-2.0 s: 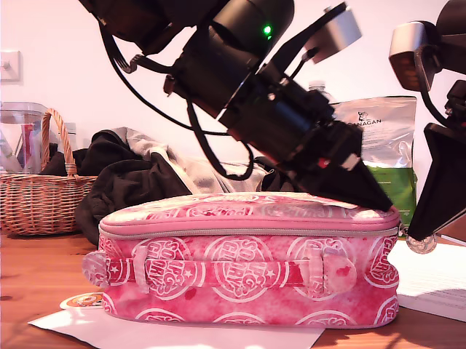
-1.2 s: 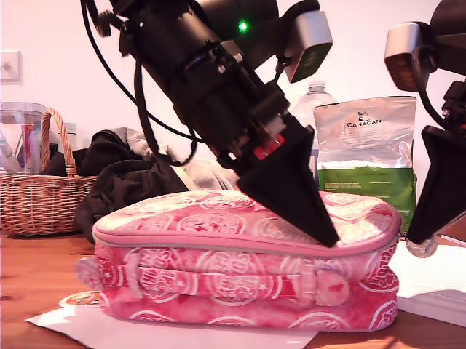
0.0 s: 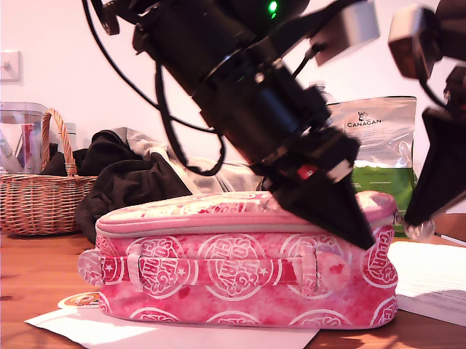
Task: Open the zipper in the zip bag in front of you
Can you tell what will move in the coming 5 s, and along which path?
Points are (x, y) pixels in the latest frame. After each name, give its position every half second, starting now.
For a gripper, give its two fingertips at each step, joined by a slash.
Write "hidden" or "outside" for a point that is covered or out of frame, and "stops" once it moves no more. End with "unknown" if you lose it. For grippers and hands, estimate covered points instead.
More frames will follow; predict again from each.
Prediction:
pink patterned zip bag: (246, 260) (253, 260) (254, 260) (252, 260) (253, 259) (267, 264) (273, 266) stops
blank white paper sheet: (183, 319) (188, 316) (189, 313) (186, 312) (186, 309) (198, 310) (202, 310) stops
printed paper sheet: (425, 277) (427, 279) (427, 281) (426, 286) (425, 290) (432, 302) (435, 306) stops
orange and white sticker: (87, 300) (97, 297) (102, 294) (103, 292) (104, 289) (123, 283) (131, 281) stops
robot's left gripper: (365, 248)/(365, 248) (370, 244)/(370, 244) (372, 241)/(373, 241) (350, 265)/(351, 265) (298, 215)/(298, 215) (292, 180)/(292, 180) (323, 183)/(323, 183) (361, 108)/(362, 108) (344, 193)/(370, 184) (357, 234)/(404, 222) (352, 270)/(399, 268)
robot's right gripper: (408, 226)/(409, 226) (411, 223)/(411, 223) (395, 225)/(395, 225) (383, 222)/(383, 223) (376, 220)/(377, 220) (379, 217)/(379, 223) (363, 165)/(367, 176) (373, 113)/(381, 123) (375, 98)/(385, 106) (371, 95)/(381, 103) (363, 88)/(373, 98)

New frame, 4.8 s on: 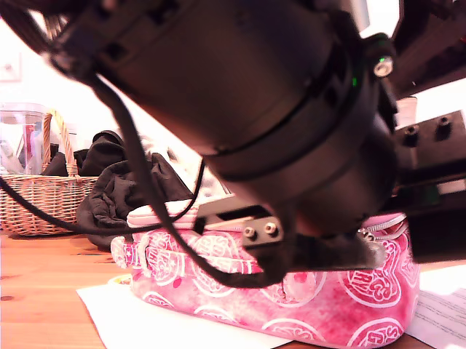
pink patterned zip bag: (273, 266) (273, 266) (277, 273) (277, 271) (272, 265) (262, 256) (261, 256) (261, 254) (263, 254) (266, 253) (268, 252)
blank white paper sheet: (202, 310) (202, 310) (202, 315) (203, 312) (202, 304) (198, 293) (197, 292) (197, 289) (199, 286) (202, 283) (204, 281)
printed paper sheet: (435, 306) (435, 306) (438, 309) (437, 308) (431, 304) (421, 298) (420, 298) (415, 301) (413, 302) stops
orange and white sticker: (131, 281) (131, 281) (130, 284) (132, 282) (134, 277) (137, 268) (137, 268) (144, 265) (148, 263) (154, 260) (157, 259)
robot's left gripper: (380, 263)/(429, 259) (355, 266)/(383, 265) (399, 288)/(402, 288) (410, 280)/(414, 280) (327, 259)/(329, 259) (337, 261)/(339, 260) (328, 275)/(330, 274) (297, 248)/(299, 247) (278, 245)/(280, 245) (264, 247)/(266, 247) (222, 237)/(223, 237)
robot's right gripper: (368, 91)/(378, 100) (358, 87)/(367, 97) (361, 91)/(371, 101) (378, 107)/(383, 113) (356, 170)/(357, 171) (326, 228)/(326, 228) (324, 239)/(324, 239) (321, 239)/(321, 239) (330, 240)/(330, 240) (327, 245)/(327, 245) (329, 246)/(329, 246)

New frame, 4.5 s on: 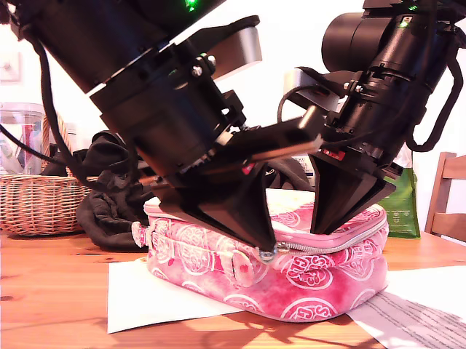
pink patterned zip bag: (266, 253) (268, 252) (270, 252) (273, 251) (277, 250) (274, 250) (262, 252) (265, 256) (269, 256) stops
blank white paper sheet: (202, 283) (204, 281) (205, 280) (208, 280) (212, 283) (210, 291) (203, 307) (212, 324) (218, 327) stops
printed paper sheet: (411, 303) (410, 304) (410, 305) (412, 304) (417, 301) (422, 292) (423, 275) (427, 265) (429, 262) stops
orange and white sticker: (154, 260) (157, 259) (160, 257) (161, 257) (158, 260) (144, 267) (112, 287) (103, 306) (104, 310) stops
robot's left gripper: (264, 247)/(266, 247) (222, 237)/(223, 237) (189, 230)/(190, 230) (158, 217)/(159, 217) (135, 206)/(136, 206) (135, 232)/(136, 232) (127, 232)/(128, 232) (139, 247)/(140, 247) (143, 245)/(144, 245) (142, 246)/(143, 246) (116, 259)/(116, 258)
robot's right gripper: (327, 245)/(327, 245) (329, 246)/(329, 246) (334, 253)/(334, 253) (354, 264)/(355, 264) (370, 270)/(371, 270) (378, 264)/(378, 264) (377, 253)/(377, 253) (313, 215)/(313, 215) (224, 172)/(224, 172) (186, 211)/(187, 211) (194, 221)/(194, 221)

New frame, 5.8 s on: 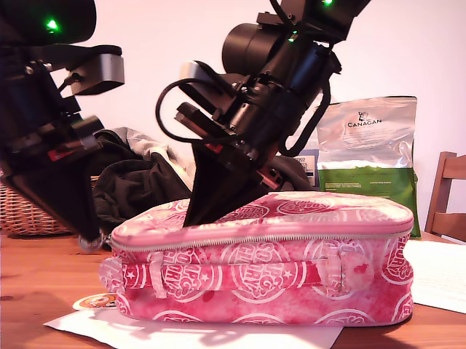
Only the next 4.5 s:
blank white paper sheet: (201, 322) (200, 320) (202, 313) (205, 313) stops
orange and white sticker: (101, 302) (104, 299) (114, 292) stops
robot's left gripper: (92, 237)/(93, 237) (120, 219)/(121, 219) (128, 208)/(129, 208) (127, 194)/(127, 194) (119, 194)/(119, 194) (99, 123)/(99, 122) (82, 58)/(82, 58) (51, 23)/(51, 22) (14, 26)/(14, 26) outside
robot's right gripper: (186, 237)/(186, 237) (174, 248)/(174, 248) (170, 252)/(170, 252) (173, 257)/(173, 257) (175, 266)/(175, 266) (182, 217)/(182, 218) (224, 74)/(224, 74) (334, 33)/(334, 33) (437, 21)/(437, 21) outside

